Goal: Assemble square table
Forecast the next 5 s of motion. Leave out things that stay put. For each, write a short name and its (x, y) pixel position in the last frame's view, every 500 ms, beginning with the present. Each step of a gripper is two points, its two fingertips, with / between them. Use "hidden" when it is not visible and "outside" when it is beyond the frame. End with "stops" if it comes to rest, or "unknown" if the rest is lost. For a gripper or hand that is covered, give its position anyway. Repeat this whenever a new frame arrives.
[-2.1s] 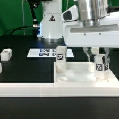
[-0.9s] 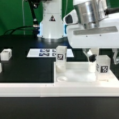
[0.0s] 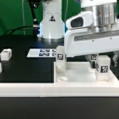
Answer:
gripper: (96, 68)/(111, 66) (98, 67)/(109, 67) (102, 67)/(107, 69) (102, 67)/(108, 70) (95, 68)/(116, 69) (95, 68)/(118, 66) (99, 68)/(110, 67) (99, 67)/(108, 69) (100, 67)/(105, 70) (96, 66)/(112, 71) (92, 67)/(114, 69)

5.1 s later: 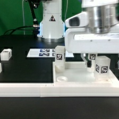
white square tabletop: (82, 73) (82, 73) (83, 73) (83, 73) (83, 72) (82, 70) (82, 70) (81, 72) stops
gripper: (92, 67)/(116, 67) (98, 67)/(112, 66) (99, 66)/(109, 67) (101, 66)/(107, 69) (103, 65)/(105, 70) (104, 65)/(102, 70) (104, 64)/(102, 71) (102, 55)/(102, 64) (95, 47)/(96, 55) (94, 48)/(96, 56) (62, 31)/(68, 33)

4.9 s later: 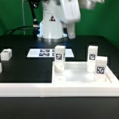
white table leg with tags: (6, 54) (6, 54) (6, 54) (6, 54) (6, 54) (6, 54) (6, 54) (6, 54) (6, 54) (6, 54) (3, 55)
gripper: (70, 35)/(74, 39) (61, 33)/(72, 35) (32, 35)/(48, 34) (15, 43)/(33, 41) (4, 46)/(21, 44) outside/(12, 48) outside/(8, 54) outside/(15, 52) outside/(13, 54) (0, 52)/(11, 54) (1, 51)/(7, 52)

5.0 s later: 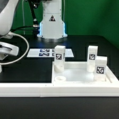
white table leg with tags: (3, 55) (4, 55) (4, 55) (4, 55) (4, 55) (4, 55) (12, 38) (12, 39) (21, 37) (33, 35) (58, 35)
gripper: (1, 51)/(7, 52) (2, 52)/(8, 53) outside/(11, 53) outside/(11, 53) (2, 52)/(7, 53) (2, 52)/(7, 53) (10, 34)/(16, 35) (11, 36)/(17, 37) (21, 30)/(29, 31) (32, 34)/(41, 34) (57, 35)/(66, 35)

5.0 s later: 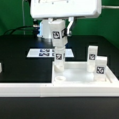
white table leg with tags: (58, 35) (63, 52) (63, 56) (61, 58) (60, 61) (61, 63) (61, 66) (62, 66) (63, 66) (62, 66) (61, 66)
gripper: (57, 35)/(66, 35) (61, 50)/(70, 51) (60, 54)/(69, 55) (61, 56)/(70, 58) (58, 58)/(67, 60) (58, 61)/(67, 62) (58, 64)/(68, 66) (55, 64)/(72, 67) (54, 63)/(74, 68) (52, 61)/(73, 66) (39, 52)/(59, 57)

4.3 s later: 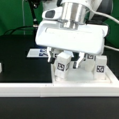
white table leg with tags: (100, 68) (100, 68) (100, 68) (100, 68) (100, 68) (101, 68) (102, 69) stops
white table leg with tags: (63, 66) (61, 66) (60, 66) (58, 66) (59, 66) (60, 66) (62, 67) (62, 67) (61, 67) stops
white square tabletop: (80, 73) (80, 73) (80, 73) (80, 73) (80, 73) (81, 73) (82, 73) stops
gripper: (54, 63)/(74, 68) (42, 54)/(63, 58) (41, 52)/(61, 58) (49, 59)/(69, 64) (53, 61)/(64, 64) (56, 61)/(61, 65) (62, 62)/(62, 66) (65, 61)/(64, 67) (62, 60)/(70, 68) (55, 60)/(72, 66) (48, 59)/(70, 62)

